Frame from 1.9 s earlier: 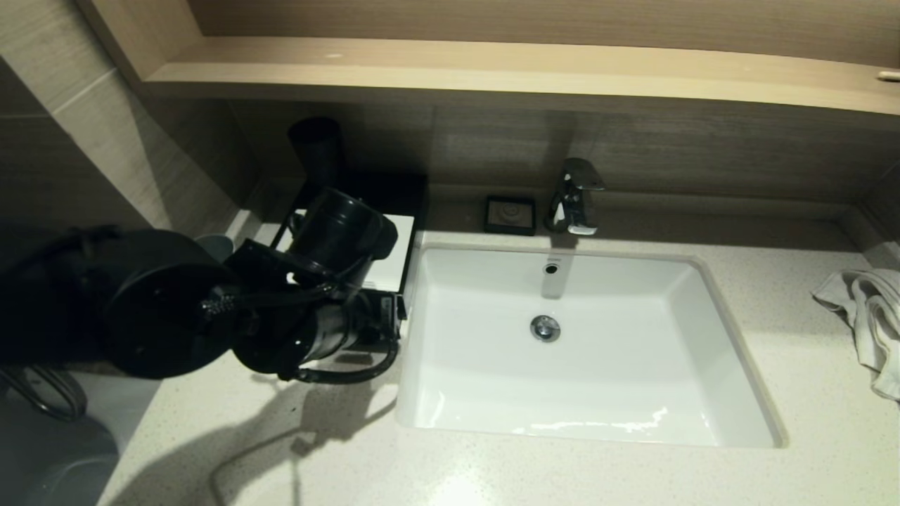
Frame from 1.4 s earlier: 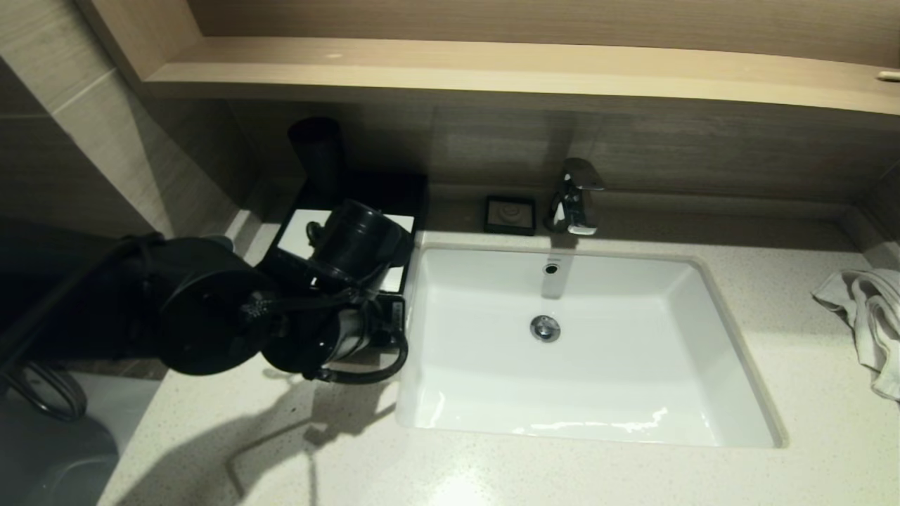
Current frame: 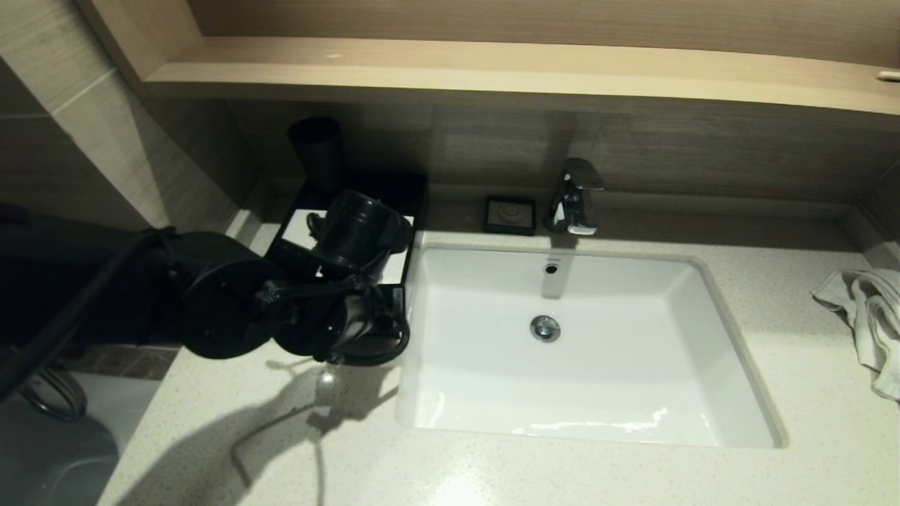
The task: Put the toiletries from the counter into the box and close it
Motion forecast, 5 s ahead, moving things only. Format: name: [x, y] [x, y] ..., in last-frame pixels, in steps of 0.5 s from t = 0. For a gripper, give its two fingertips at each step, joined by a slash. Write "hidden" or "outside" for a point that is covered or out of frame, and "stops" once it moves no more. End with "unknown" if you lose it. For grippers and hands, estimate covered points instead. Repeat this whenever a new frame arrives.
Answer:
robot's left gripper: [372, 303]/[374, 303] [373, 306]/[375, 306] [374, 306]/[376, 306] [369, 298]/[370, 297] [355, 293]/[357, 293] [342, 292]/[344, 292] [340, 296]/[342, 296] [336, 305]/[338, 305] [339, 308]/[341, 308] [339, 310]/[340, 310] [336, 302]/[338, 302]

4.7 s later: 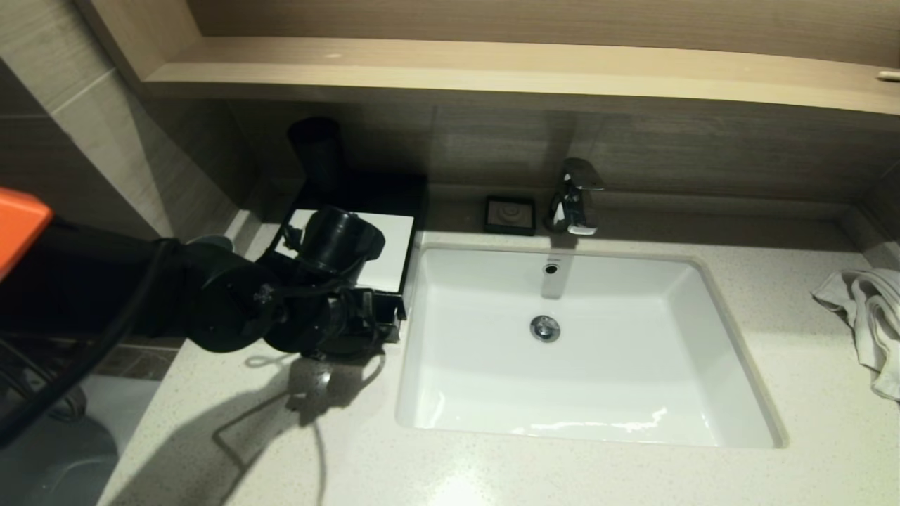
black box drawer: [325, 313] [325, 313] [325, 313] [325, 313] [325, 313] [325, 313] [325, 313] [327, 307] [332, 295] stops
robot's left gripper: [338, 308]/[339, 308] [334, 298]/[336, 298] [326, 295]/[327, 295] [325, 307]/[327, 307] [339, 332]/[341, 332] [347, 333]/[349, 334] [355, 323]/[357, 323] [360, 313]/[362, 313] [363, 302]/[364, 302] stops

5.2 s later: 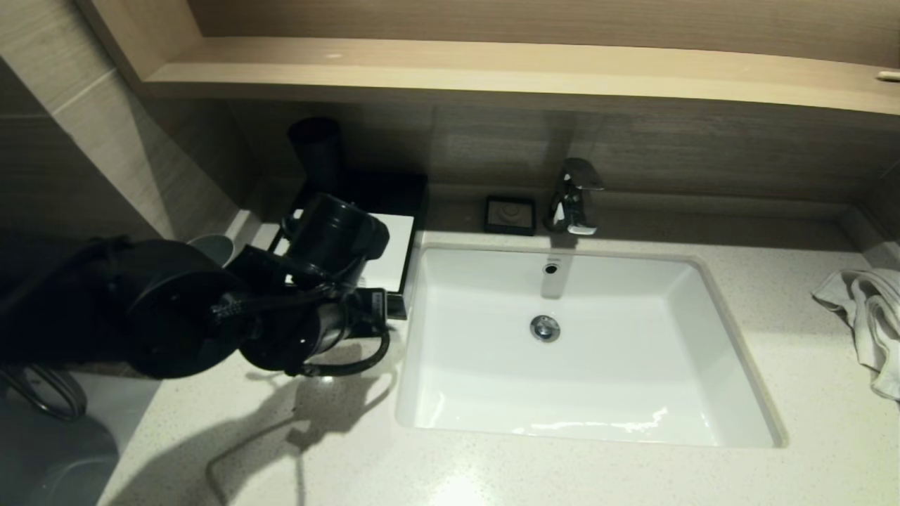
robot's left gripper: [351, 305]/[353, 305] [314, 309]/[316, 309] [240, 300]/[242, 300] [207, 310]/[209, 310] [190, 318]/[205, 317] [167, 308]/[227, 302] [144, 293]/[221, 282] [147, 307]/[228, 296] [143, 312]/[224, 299] [151, 320]/[229, 308] [160, 323]/[236, 311]

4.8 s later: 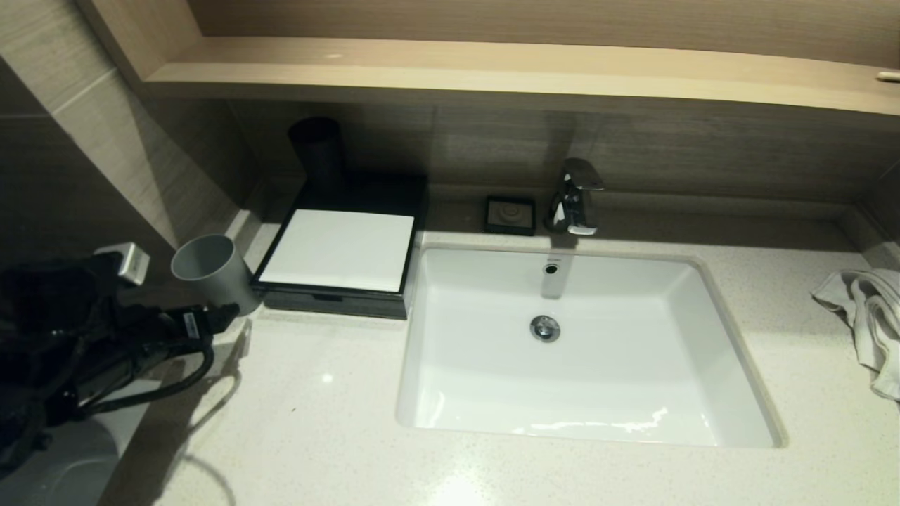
robot's left gripper: [158, 320]/[234, 308] [168, 322]/[242, 311] [172, 323]/[245, 312] [177, 323]/[248, 312] [181, 321]/[251, 310] [187, 318]/[256, 307] [190, 315]/[258, 305] [192, 314]/[259, 304] [194, 309]/[261, 299] [197, 307]/[262, 298] [198, 301]/[263, 292]

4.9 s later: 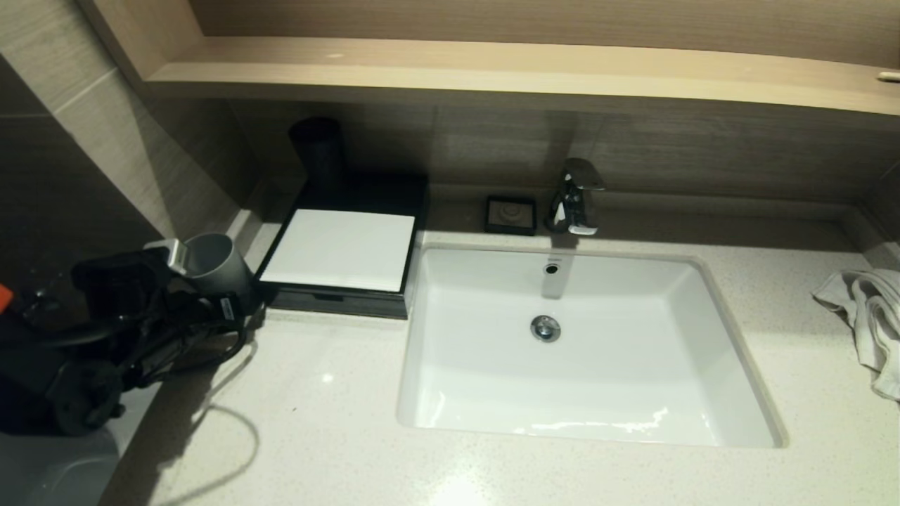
gray cup: [218, 275] [215, 274] [213, 273] [196, 262] [173, 245] [192, 225] [227, 205] [283, 206] [319, 203] [335, 196] [346, 189]
robot's left gripper: [198, 302]/[263, 292] [211, 296]/[254, 290] [212, 295]/[251, 289] [197, 287]/[239, 281] [177, 276]/[222, 269] [161, 258]/[208, 251] [217, 239]/[262, 236] [280, 241]/[321, 241] [317, 235]/[355, 237] [325, 229]/[363, 233] [336, 219]/[374, 223]

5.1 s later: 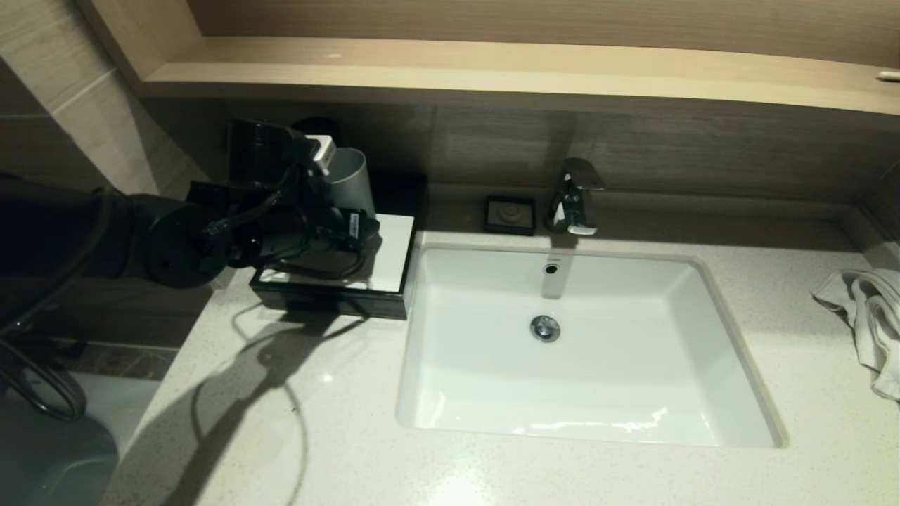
gray cup: [347, 188] [358, 180] [364, 176] [369, 171] [374, 167] [378, 166] [381, 166] stops
robot's left gripper: [337, 218]/[375, 223] [346, 209]/[383, 213] [354, 203]/[390, 207] [357, 200]/[393, 203] [363, 190]/[398, 193] [367, 188]/[402, 191] [371, 187]/[405, 191] stops

